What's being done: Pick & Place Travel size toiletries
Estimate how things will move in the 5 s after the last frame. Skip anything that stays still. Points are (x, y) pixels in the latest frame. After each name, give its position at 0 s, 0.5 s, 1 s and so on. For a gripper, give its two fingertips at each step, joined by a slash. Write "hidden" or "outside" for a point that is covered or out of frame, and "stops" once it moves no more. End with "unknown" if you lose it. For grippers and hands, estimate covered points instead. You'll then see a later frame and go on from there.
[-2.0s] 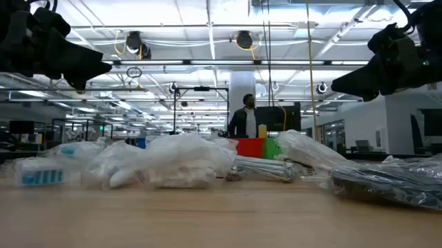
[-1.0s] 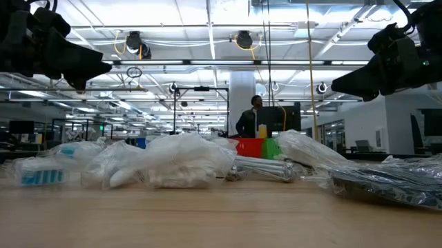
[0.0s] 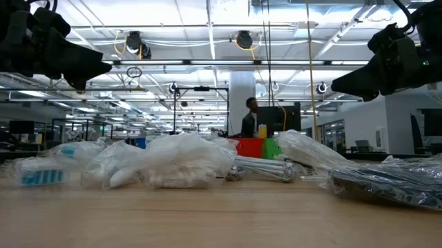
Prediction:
robot's right gripper: (335, 90)/(333, 93) (335, 90)/(333, 93) (335, 90)/(333, 93) (335, 90)/(333, 93) (335, 90)/(333, 93) (335, 90)/(333, 93) (332, 94)/(331, 97) (332, 94)/(331, 97) (328, 69)/(327, 76) (327, 68)/(327, 75) (314, 23)/(308, 39)

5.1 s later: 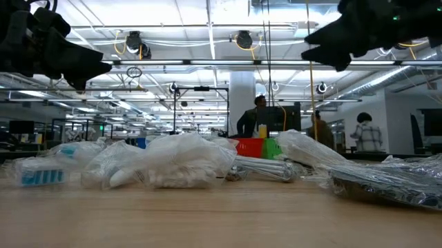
bagged round metal tin: (301, 164) (301, 164) (301, 164) (301, 164) (301, 164) (301, 164) (301, 164) (294, 158) (287, 152) (282, 139) (277, 121)
robot's right gripper: (304, 41)/(300, 55) (300, 124)/(299, 125) (313, 158)/(311, 153) (313, 158)/(312, 155) (313, 157)/(312, 156) (313, 157)/(313, 156) (308, 153)/(308, 153) (303, 149)/(303, 149) (293, 138)/(293, 138) (286, 114)/(286, 114) (284, 103)/(284, 103)

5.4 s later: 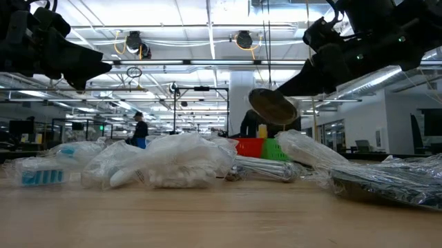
bagged round metal tin: (274, 107) (271, 106) (272, 108) (282, 114) (278, 121) (278, 128) hidden hidden hidden hidden hidden
robot's right gripper: (276, 90)/(276, 90) (274, 90)/(274, 90) (274, 95)/(274, 95) (284, 102)/(284, 102) (281, 112)/(281, 112) (281, 119)/(281, 119) (279, 120)/(282, 119) (266, 88)/(269, 90) (297, 29)/(288, 42) outside outside

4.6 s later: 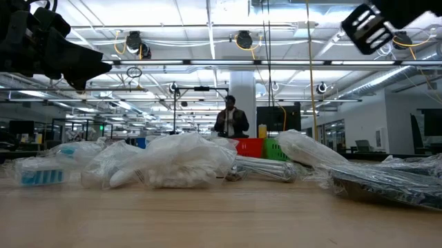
bagged round metal tin: (417, 169) (417, 169) (417, 169) (418, 171) (419, 172) (419, 172) (420, 172) (419, 154) (410, 84) (423, 34) (401, 38)
robot's right gripper: outside outside outside/(342, 13) (392, 117)/(373, 122) (419, 157)/(401, 158) (417, 163)/(405, 163) (412, 164)/(412, 164) (410, 148)/(410, 148) (382, 70)/(382, 70) outside (406, 21)/(406, 21)

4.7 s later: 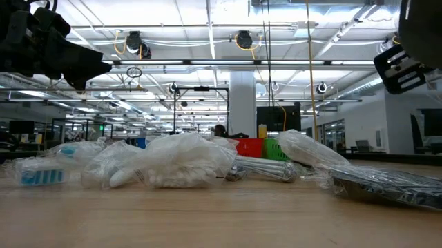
bagged round metal tin: (434, 24) (378, 47) (312, 77) (289, 100) (286, 105) (283, 110) (280, 116) (277, 125) (274, 134) hidden hidden
robot's right gripper: (436, 6)/(436, 6) (364, 40)/(364, 40) (306, 72)/(306, 72) (291, 95)/(291, 95) (293, 109)/(293, 109) (286, 110)/(286, 110) (284, 107)/(284, 107) (284, 130)/(284, 130) (283, 129)/(286, 130) (277, 118)/(285, 120) (264, 56)/(262, 66)

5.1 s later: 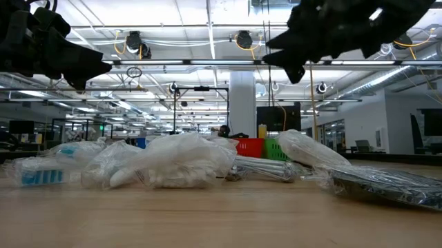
bagged dark metal dish: (392, 186) (392, 186) (392, 186) (392, 186) (387, 190) (385, 189) (387, 189) (384, 142) (376, 90) (366, 40) (344, 22)
robot's right gripper: (269, 44)/(265, 56) outside (362, 8)/(334, 36) (368, 86)/(333, 98) (385, 163)/(342, 161) (385, 176)/(355, 171) (375, 177)/(370, 176) (371, 162)/(371, 162) (354, 60)/(354, 60) (353, 17)/(353, 17) outside

